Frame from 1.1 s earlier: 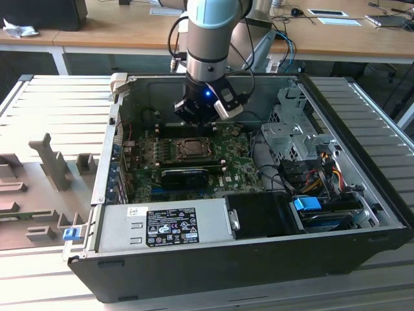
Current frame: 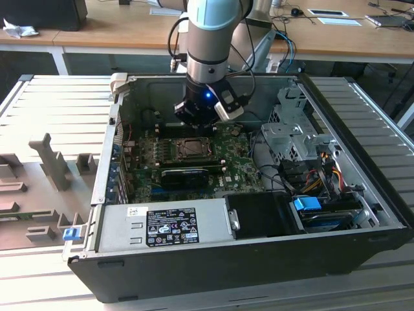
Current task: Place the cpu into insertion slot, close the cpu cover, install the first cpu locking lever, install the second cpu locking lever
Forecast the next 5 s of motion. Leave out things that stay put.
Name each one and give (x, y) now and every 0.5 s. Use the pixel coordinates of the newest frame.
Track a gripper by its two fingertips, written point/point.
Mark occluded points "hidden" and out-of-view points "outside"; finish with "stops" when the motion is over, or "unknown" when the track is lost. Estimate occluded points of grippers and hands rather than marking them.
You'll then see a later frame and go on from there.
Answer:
gripper: (201, 139)/(201, 139) (202, 137)/(202, 137) (202, 139)/(202, 139) (203, 142)/(203, 142) (203, 141)/(203, 141) (203, 143)/(203, 143) (205, 148)/(204, 148) (205, 147)/(205, 147) (206, 151)/(205, 151) (206, 150)/(206, 150) (204, 155)/(203, 155)

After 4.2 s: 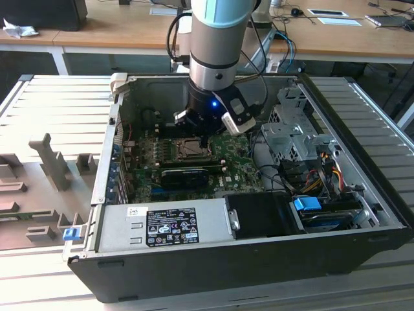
gripper: (206, 151)/(206, 151) (206, 152)/(206, 152) (197, 156)/(196, 156) (187, 159)/(187, 159) (186, 163)/(186, 164) (184, 165)/(184, 165) (183, 166)/(183, 166) (180, 167)/(180, 167) stops

